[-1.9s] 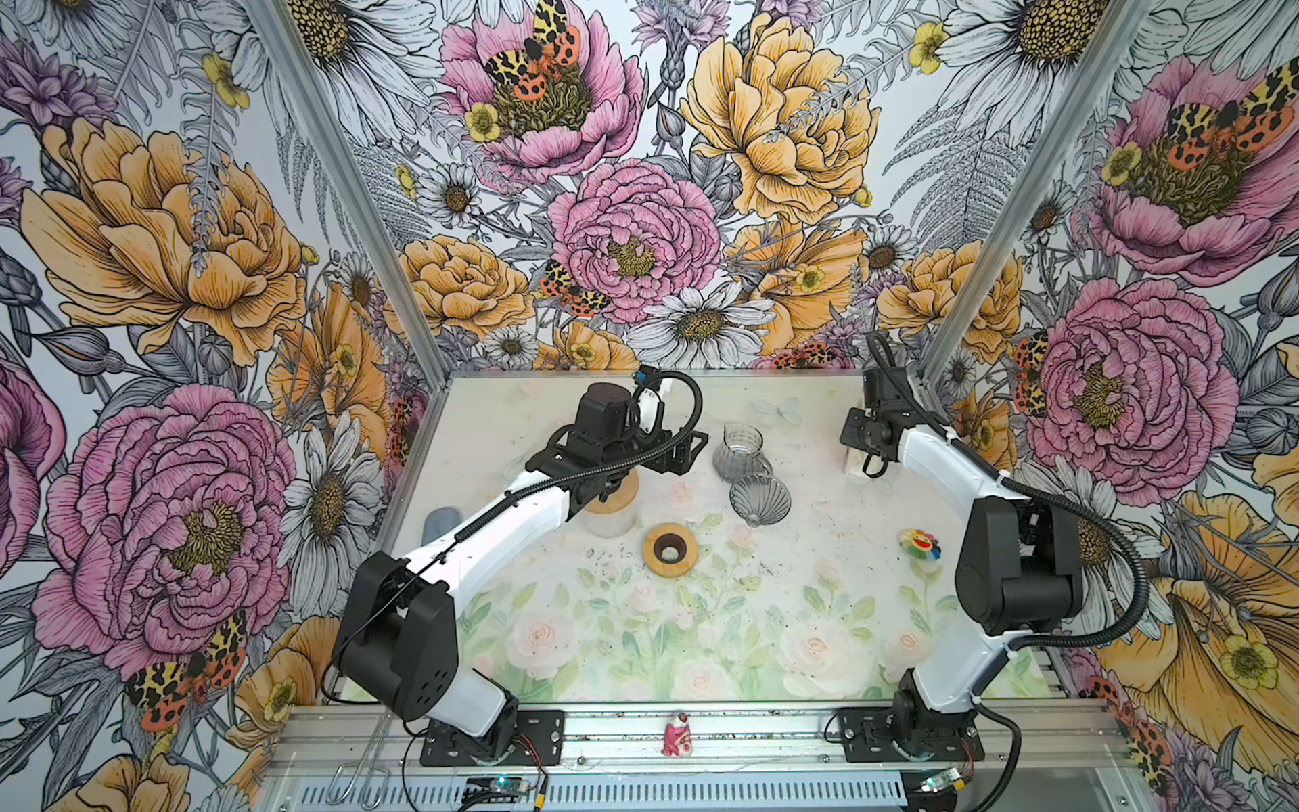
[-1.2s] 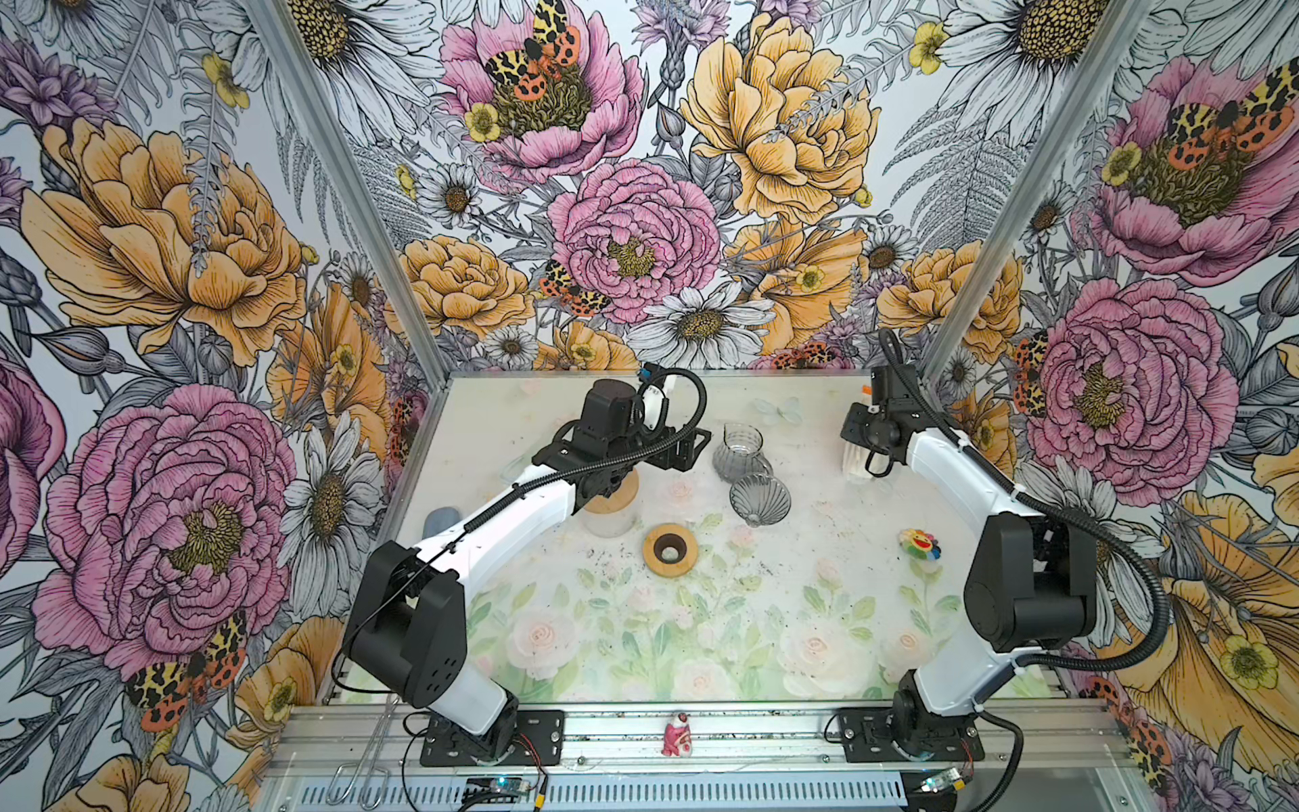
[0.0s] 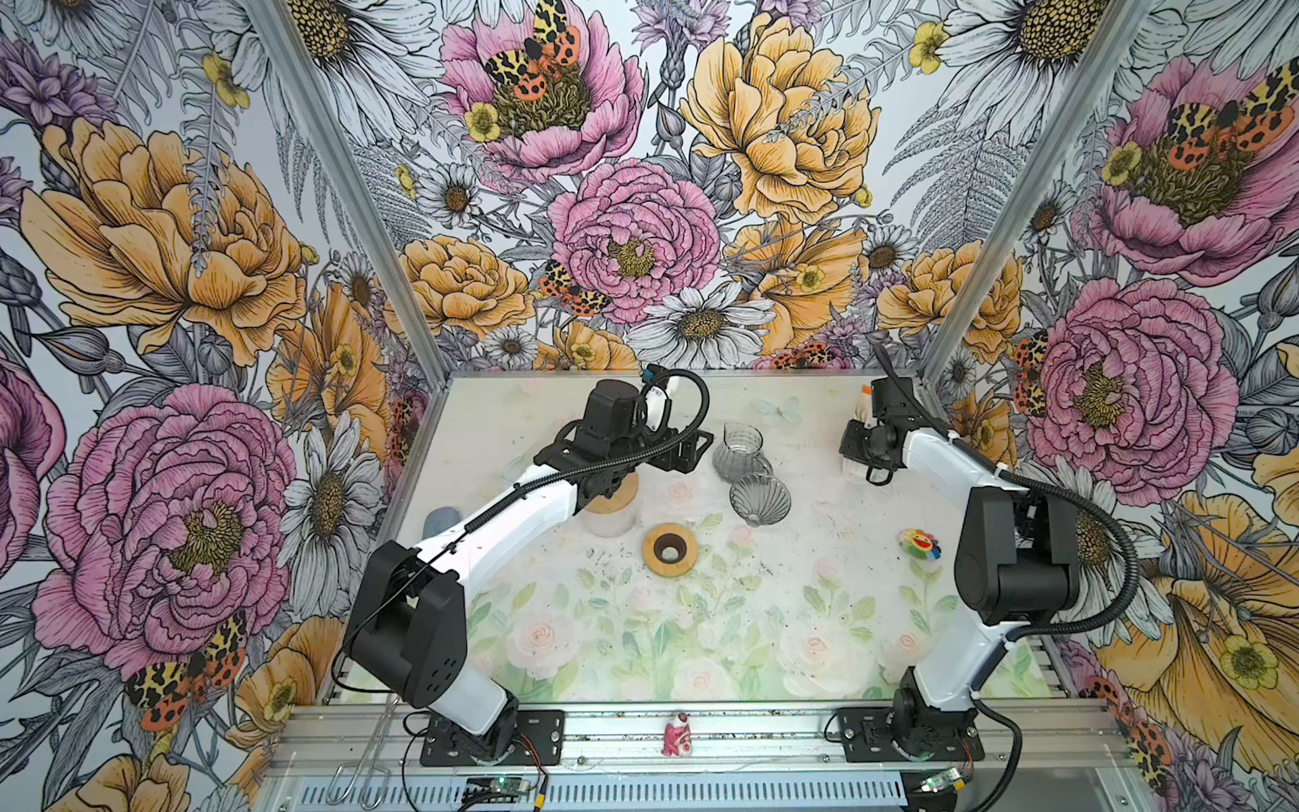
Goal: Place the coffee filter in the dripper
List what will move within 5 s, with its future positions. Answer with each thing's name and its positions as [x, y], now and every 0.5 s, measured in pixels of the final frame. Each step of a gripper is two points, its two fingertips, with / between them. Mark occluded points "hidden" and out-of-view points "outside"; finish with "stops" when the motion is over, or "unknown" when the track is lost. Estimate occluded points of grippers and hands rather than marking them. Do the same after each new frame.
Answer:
white paper coffee filter: hidden hidden hidden hidden [857, 433] [852, 424] [790, 408] [694, 410] [656, 427] [646, 430] [641, 438]
robot's left gripper: [669, 425]/[712, 439] [669, 425]/[712, 440] [672, 425]/[714, 439] [674, 424]/[717, 439] [675, 423]/[718, 438] [678, 420]/[721, 434] [658, 408]/[702, 421] [613, 403]/[661, 417] [599, 422]/[648, 437] [608, 436]/[657, 455] [589, 423]/[641, 439]
robot's right gripper: [851, 447]/[862, 451] [856, 443]/[862, 444] [859, 445]/[859, 445] [863, 442]/[864, 442] [868, 438]/[869, 439] [861, 434]/[862, 434] [799, 412]/[799, 412] [712, 412]/[712, 412] [666, 429]/[667, 428] [653, 428]/[653, 428] [650, 432]/[650, 431]

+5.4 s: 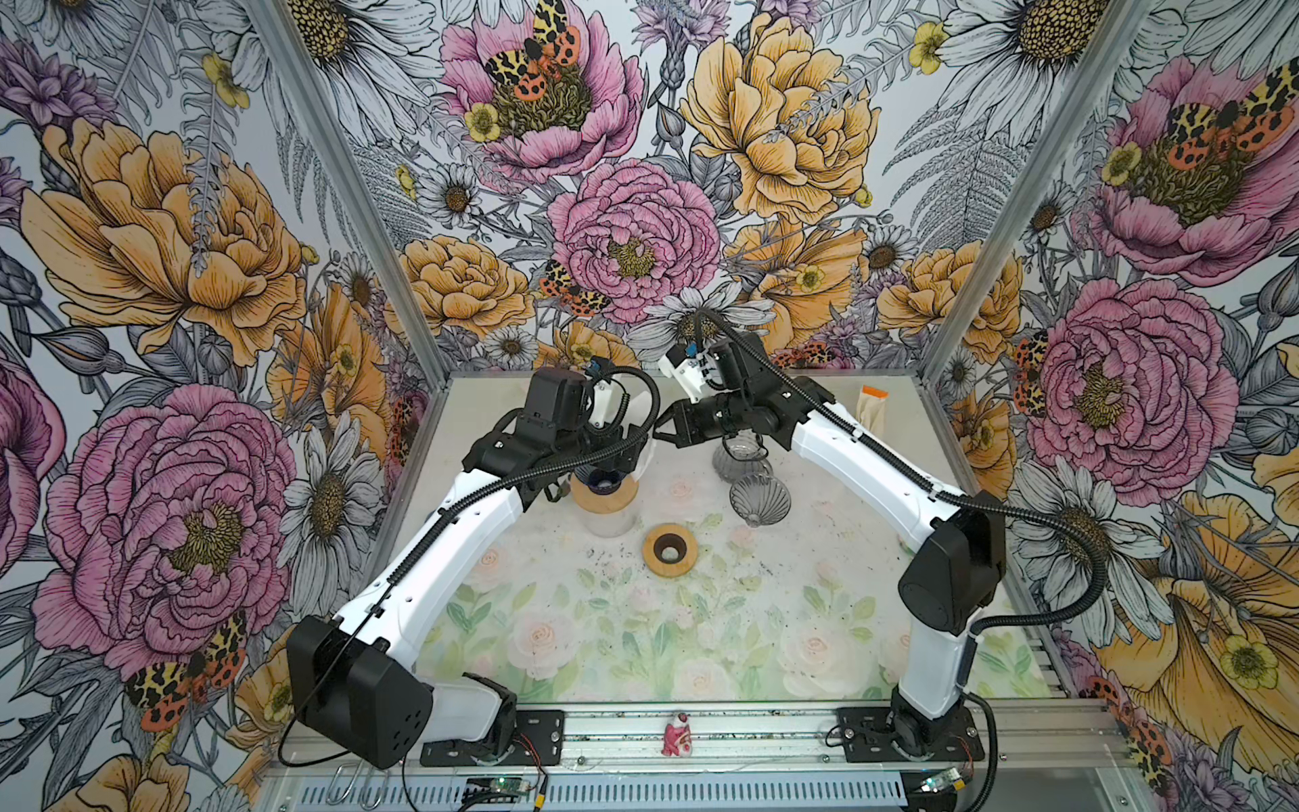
white paper coffee filter: [637, 445] [638, 443] [639, 443] [636, 445] [632, 447] [628, 449] [621, 450] [614, 452] stops
robot's left gripper: [594, 423]/[645, 438] [606, 429]/[655, 446] [600, 427]/[650, 444] [591, 423]/[642, 438] [592, 422]/[643, 437] [581, 420]/[633, 433] [562, 419]/[612, 428] [567, 431]/[604, 436] [573, 439]/[597, 442] stops
robot's right gripper: [649, 432]/[650, 432] [649, 433]/[650, 433] [649, 432]/[649, 432] [649, 434]/[650, 434] [650, 437]/[650, 437] [646, 441]/[646, 440] [640, 454]/[641, 454] [635, 463]/[636, 463] [633, 459]/[634, 459] [630, 454]/[635, 454] [620, 444]/[630, 443]

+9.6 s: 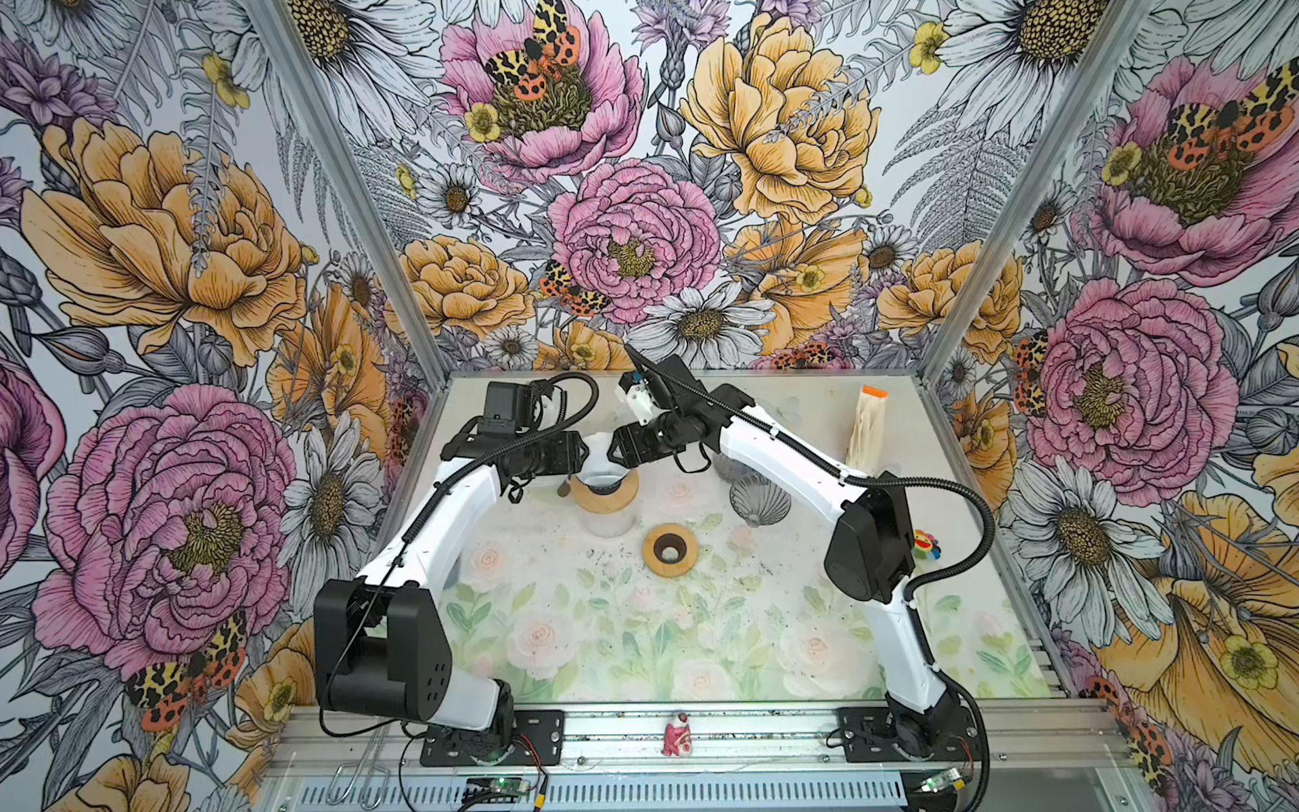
robot's left gripper: [557, 455]/[587, 452] [560, 447]/[592, 446] [561, 424]/[607, 427] [579, 412]/[630, 423] [608, 422]/[657, 439] [601, 460]/[649, 478] [587, 492]/[636, 511] [586, 517]/[634, 537] stops
robot's right gripper: [610, 457]/[637, 448] [615, 442]/[644, 430] [640, 428]/[672, 414] [687, 420]/[722, 409] [712, 467]/[739, 462] [687, 523]/[712, 518] [684, 536]/[710, 535] [687, 544]/[710, 546] [681, 552]/[704, 553] [673, 552]/[692, 552] [669, 547]/[684, 548]

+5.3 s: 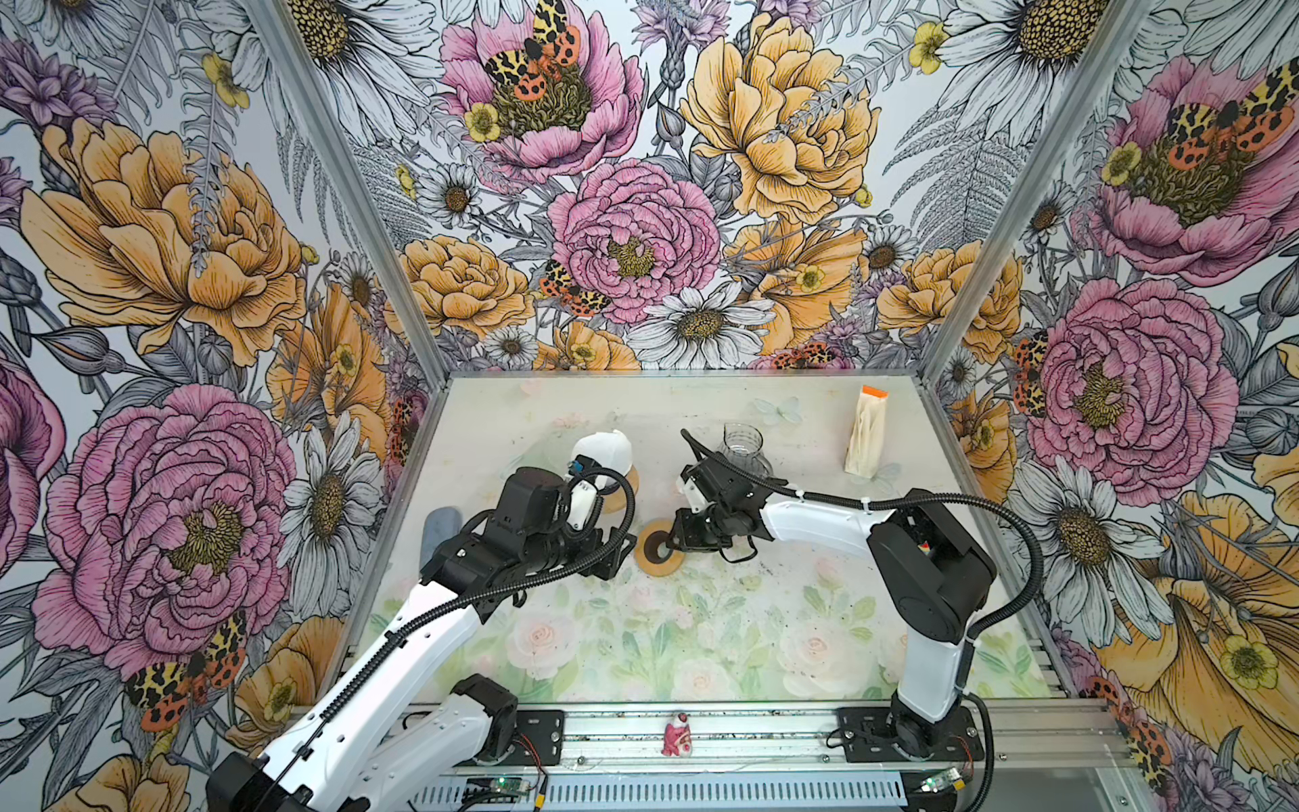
wooden ring holder: [658, 548] [659, 540] [661, 531] [682, 494] [718, 452] [744, 426] [749, 418] [747, 422] [745, 425] stops
robot's left gripper: [586, 521]/[634, 542] [587, 522]/[635, 542] [590, 499]/[639, 520] [601, 479]/[649, 501] [623, 438]/[671, 459] [650, 421]/[697, 441] [669, 417]/[714, 436] stops
robot's right gripper: [668, 544]/[678, 544] [663, 537]/[672, 537] [665, 527]/[671, 527] [683, 490]/[688, 490] [731, 443]/[736, 444] [758, 417]/[762, 419] [759, 412]/[762, 415] [761, 417]/[764, 420] [756, 420]/[759, 424] [756, 424]/[760, 430] [763, 428]/[768, 435]

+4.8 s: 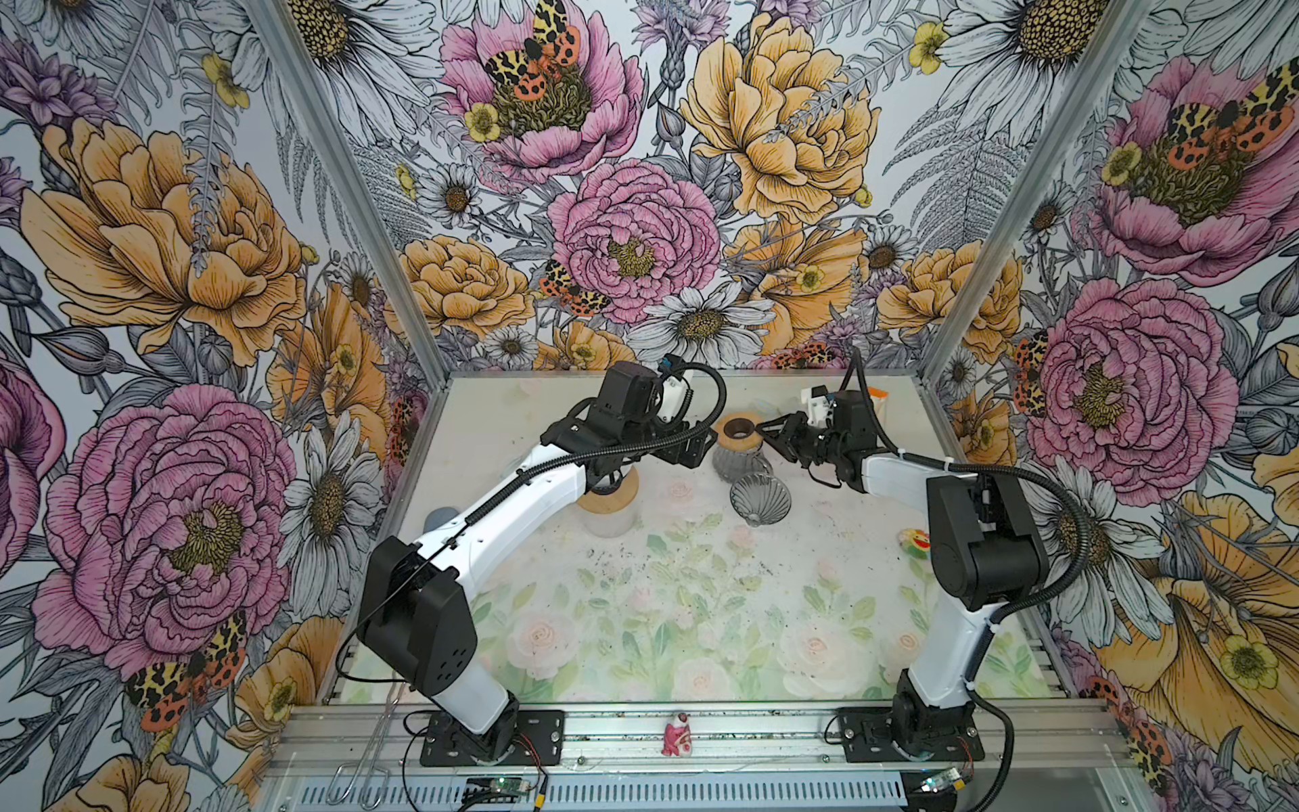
ribbed glass dripper: [759, 497] [759, 497] [759, 497] [759, 497] [759, 497] [759, 497] [759, 497] [757, 497] [757, 499] [757, 488] [755, 455]
robot's left gripper: [670, 419]/[716, 438] [670, 419]/[715, 437] [676, 390]/[722, 412] [675, 407]/[719, 431] [671, 435]/[715, 458] [665, 446]/[710, 468] [665, 446]/[710, 468] [665, 447]/[710, 469] [665, 447]/[710, 469] [665, 447]/[709, 468] [667, 434]/[713, 456]
robot's right gripper: [759, 426]/[763, 433] [771, 424]/[775, 431] [781, 425]/[790, 432] [788, 448]/[801, 454] [780, 480]/[798, 485] [775, 500]/[793, 504] [772, 512]/[785, 515] [773, 507]/[780, 509] [774, 505]/[777, 506] [776, 497]/[778, 497] [773, 459]/[776, 459]

